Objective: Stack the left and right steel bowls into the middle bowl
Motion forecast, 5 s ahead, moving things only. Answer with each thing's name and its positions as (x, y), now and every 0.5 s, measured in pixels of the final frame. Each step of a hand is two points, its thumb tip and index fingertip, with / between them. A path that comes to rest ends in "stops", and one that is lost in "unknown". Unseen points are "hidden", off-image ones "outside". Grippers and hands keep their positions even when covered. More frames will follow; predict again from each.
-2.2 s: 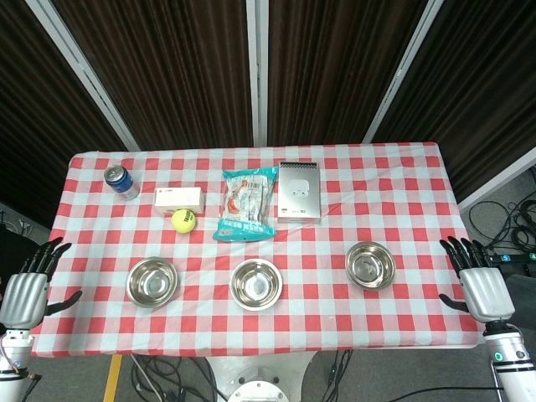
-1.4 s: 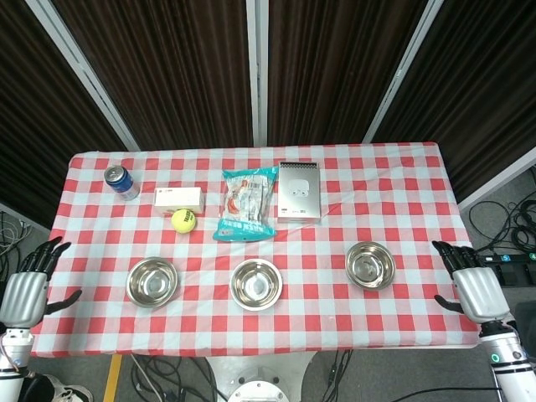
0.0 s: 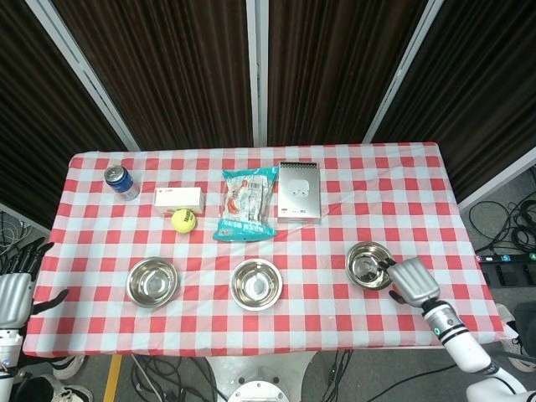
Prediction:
steel bowl: (370, 265) (370, 265) (368, 265) (374, 260) (372, 248) (326, 252) (274, 270) (257, 280) stops
left robot hand: (67, 291)/(54, 244) (65, 290)/(51, 243) (63, 291)/(49, 243) (63, 290)/(49, 243) (63, 290)/(48, 243) (63, 290)/(49, 243) (61, 292)/(49, 245) (60, 293)/(47, 246) (64, 292)/(52, 245) (75, 294)/(69, 248) (102, 308)/(108, 267)
right robot hand: (389, 292)/(379, 265) (384, 289)/(374, 264) (379, 287)/(368, 264) (379, 283)/(370, 266) (375, 271)/(368, 254) (334, 277)/(323, 259) (286, 293)/(273, 277) (273, 296)/(258, 277) (318, 274)/(300, 245) (400, 265)/(391, 219) (442, 266)/(441, 212)

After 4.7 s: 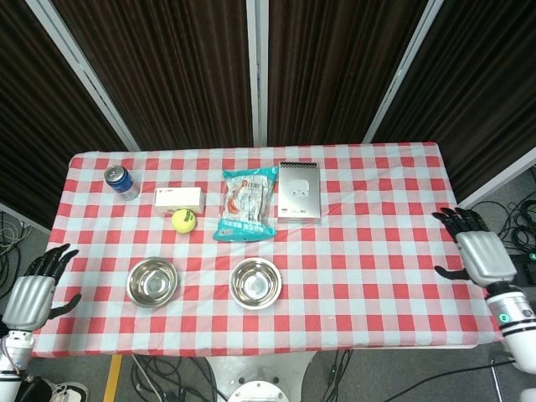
steel bowl: (152, 282) (152, 282) (152, 282) (152, 282) (152, 282) (152, 281) (152, 275) (170, 273) (210, 284) (240, 294) (253, 288)
left robot hand: (80, 295)/(78, 250) (116, 317)/(129, 278) (126, 322)/(137, 290) (134, 316)/(145, 291) (139, 310)/(149, 289) (142, 305)/(151, 285) (146, 300)/(154, 282) (164, 300)/(174, 281) (200, 312)/(214, 290) (228, 321)/(242, 301) (240, 312)/(255, 295)
right robot hand: (435, 268)/(432, 214) (446, 265)/(446, 211) (452, 263)/(454, 209) (452, 262)/(454, 208) (455, 260)/(457, 207) (457, 260)/(460, 207) (458, 259)/(463, 206) (461, 254)/(468, 200) (467, 250)/(479, 194) (474, 247)/(489, 192) (484, 241)/(502, 186)

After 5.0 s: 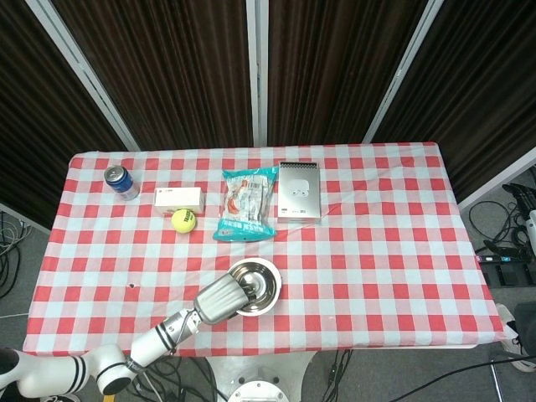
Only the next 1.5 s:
left robot hand: (240, 312)/(255, 295) (242, 308)/(258, 290) (218, 286)/(232, 267) (138, 275)/(143, 247)
right robot hand: (484, 241)/(502, 186) (485, 238)/(505, 182) (480, 240)/(498, 185) (462, 265)/(468, 211)

